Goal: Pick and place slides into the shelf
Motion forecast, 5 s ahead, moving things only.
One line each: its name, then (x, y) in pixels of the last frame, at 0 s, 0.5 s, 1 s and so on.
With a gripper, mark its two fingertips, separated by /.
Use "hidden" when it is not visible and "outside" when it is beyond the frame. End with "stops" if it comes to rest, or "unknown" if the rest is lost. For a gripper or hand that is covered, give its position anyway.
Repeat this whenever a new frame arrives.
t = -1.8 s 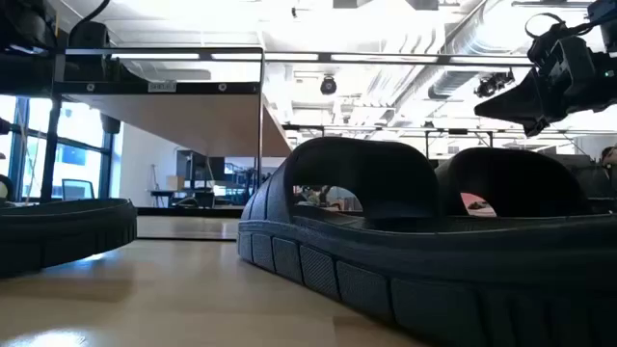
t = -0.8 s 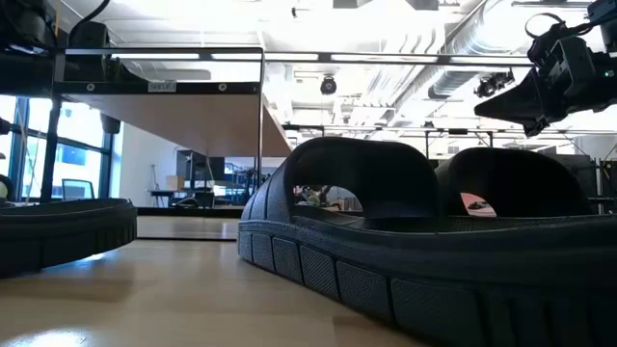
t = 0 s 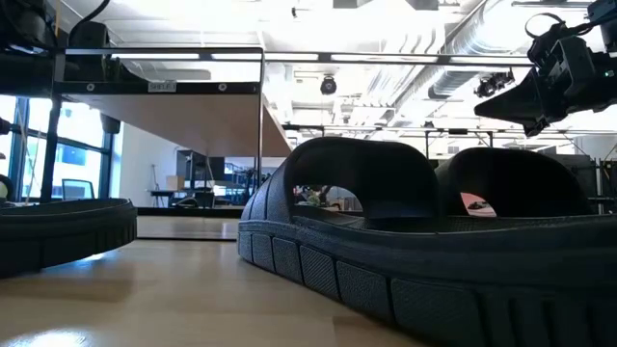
robot's right gripper: (473, 113)/(473, 113) (473, 113)/(473, 113) (473, 113)/(473, 113) (473, 113)/(473, 113) (473, 113)/(473, 113) (473, 113)/(473, 113) (470, 82)/(470, 82) outside (470, 53)/(475, 55) (459, 131)/(465, 128) (475, 184)/(479, 177)

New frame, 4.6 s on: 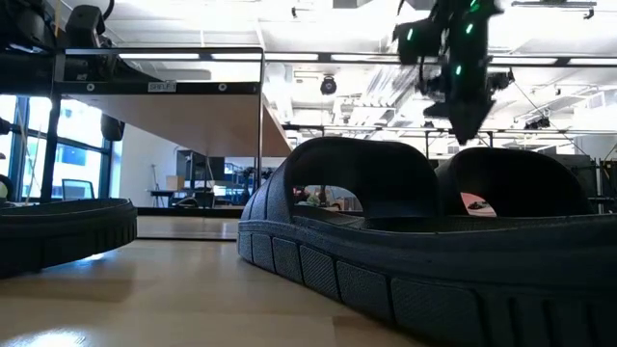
pink slide sandal: (469, 208) (469, 208) (469, 208) (469, 208) (470, 209) (469, 199) (461, 146) (429, 77) (318, 28) (263, 64) (251, 89)
robot's left gripper: (170, 89)/(169, 88) (169, 89)/(169, 89) (169, 87)/(169, 87) (168, 87)/(168, 86) (168, 86)/(168, 86) (168, 86)/(168, 86) (168, 86)/(168, 86) (165, 76)/(165, 76) (157, 57)/(157, 56) (151, 40)/(151, 40) (151, 40)/(151, 40)
robot's right gripper: (465, 147)/(471, 143) (475, 188)/(479, 182) (476, 188)/(479, 180) (475, 189)/(481, 177) (489, 196)/(494, 183) (491, 192)/(491, 192) (493, 164)/(493, 163) (424, 70)/(424, 70) outside (258, 48)/(258, 48) (232, 93)/(232, 93)

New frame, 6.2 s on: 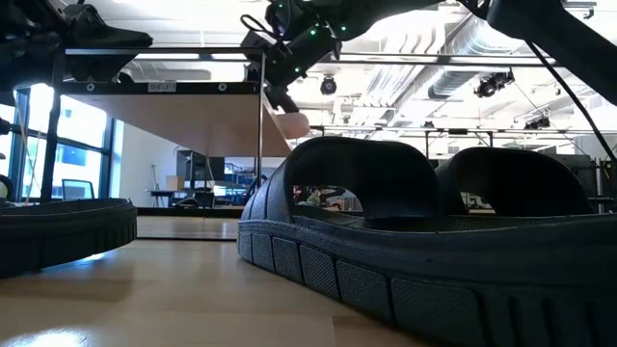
pink slide sandal: (255, 116) (255, 117) (255, 117) (255, 117) (283, 134) (325, 170) (352, 207) stops
robot's left gripper: (151, 39)/(150, 39) (151, 39)/(150, 39) (151, 39)/(150, 39) (150, 39)/(150, 39) (151, 45)/(151, 45) (151, 44)/(151, 43) (151, 44)/(151, 44) (152, 52)/(151, 52) (151, 40)/(151, 39) (151, 33)/(150, 33) (150, 34)/(149, 33)
robot's right gripper: (235, 112)/(231, 105) (242, 109)/(238, 102) (285, 96)/(284, 93) (367, 121)/(372, 117) (424, 178)/(427, 168) (415, 182)/(417, 172) (402, 177)/(404, 168) (380, 138)/(385, 133) (372, 155)/(381, 163) (367, 192)/(377, 199) (359, 192)/(374, 203)

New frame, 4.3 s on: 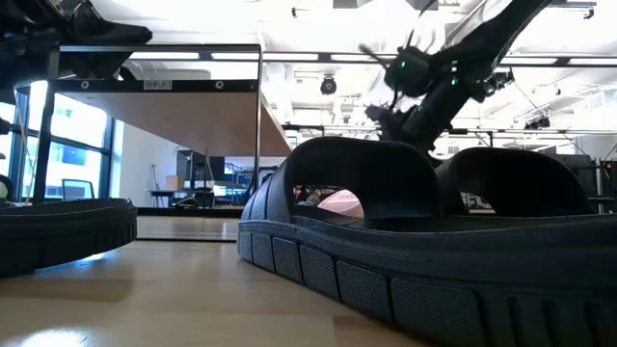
pink slide sandal: (352, 207) (352, 207) (352, 207) (352, 207) (351, 206) (349, 204) (352, 177) (353, 88) (319, 66) (303, 68) (304, 74)
robot's left gripper: (150, 33)/(150, 33) (151, 35)/(150, 34) (150, 34)/(149, 33) (149, 34)/(149, 33) (149, 34)/(149, 33) (149, 34)/(149, 33) (150, 35)/(149, 34) (157, 39)/(157, 38) (165, 23)/(165, 23) (210, 66)/(210, 67) (223, 56)/(222, 61)
robot's right gripper: (371, 183)/(381, 191) (358, 191)/(370, 200) (357, 190)/(375, 203) (345, 205)/(362, 220) (345, 201)/(358, 212) (345, 199)/(350, 202) (372, 170)/(375, 171) (375, 93)/(377, 92) (357, 57)/(357, 55) (350, 70)/(349, 67) (354, 70)/(353, 67)

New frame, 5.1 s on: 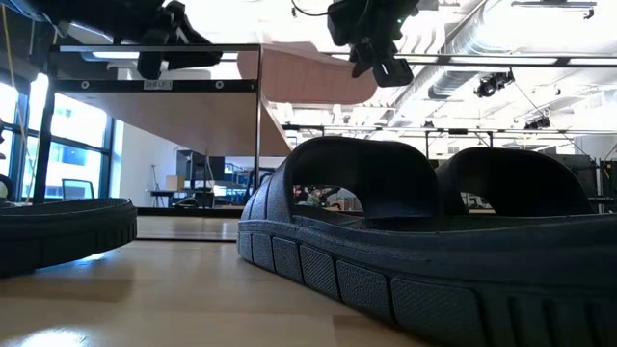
pink slide sandal: (305, 74) (292, 70) (286, 67) (282, 67) (258, 96) (245, 81) (235, 68) (228, 44) (229, 34) (228, 36) (230, 30)
robot's left gripper: (223, 55)/(222, 63) (233, 61)/(229, 70) (236, 46)/(234, 52) (233, 58)/(233, 59) (227, 77)/(226, 78) (207, 63)/(206, 65) (186, 44)/(185, 46) (175, 20)/(174, 22) (166, 4)/(164, 5) (162, 7)/(161, 8) outside
robot's right gripper: (353, 70)/(352, 67) (341, 68)/(340, 65) (336, 69)/(335, 66) (332, 73)/(330, 66) (327, 44)/(325, 33) (335, 43)/(334, 38) (343, 38)/(344, 52) (343, 76)/(339, 76) (337, 87)/(336, 79) (334, 57)/(330, 50) (329, 46)/(324, 36)

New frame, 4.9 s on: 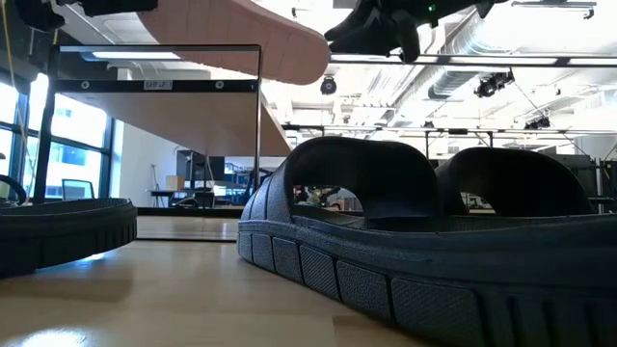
pink slide sandal: (229, 32) (234, 24) (237, 20) (239, 14) (244, 6) (249, 2) (251, 2) (250, 2) (246, 8) (256, 29) (239, 70)
robot's left gripper: outside/(161, 0) outside outside outside outside outside outside outside outside outside outside
robot's right gripper: (329, 48)/(325, 38) (328, 39)/(322, 31) (328, 32)/(322, 25) (337, 21)/(329, 17) (333, 14)/(327, 11) (328, 0)/outside outside (310, 6)/(308, 4) (309, 16)/(308, 15) (311, 39)/(311, 36) (291, 88)/(290, 84)

